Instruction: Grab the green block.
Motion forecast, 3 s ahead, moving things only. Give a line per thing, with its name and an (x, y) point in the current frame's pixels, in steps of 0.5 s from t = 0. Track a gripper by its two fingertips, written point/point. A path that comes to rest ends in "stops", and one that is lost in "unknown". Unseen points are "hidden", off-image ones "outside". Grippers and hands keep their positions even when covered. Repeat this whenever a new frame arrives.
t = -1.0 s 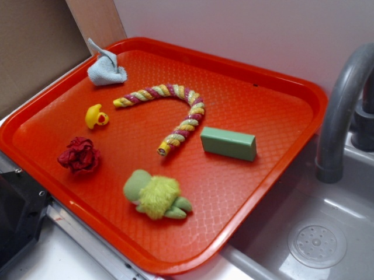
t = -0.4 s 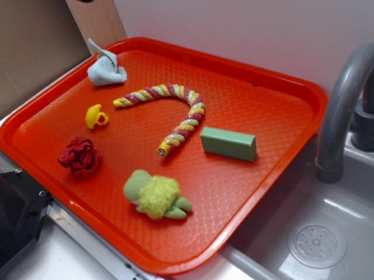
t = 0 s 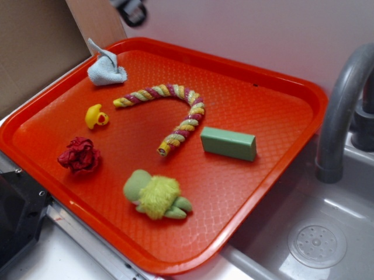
green block: (228, 143) (228, 143) (228, 143) (229, 143) (219, 123) (195, 72) (170, 21)
robot's right gripper: outside/(147, 14) (206, 45)/(205, 75) (228, 93)/(222, 127) (239, 128)/(231, 164) (247, 136)/(240, 161) (237, 132)/(234, 151) (169, 20)/(179, 32)

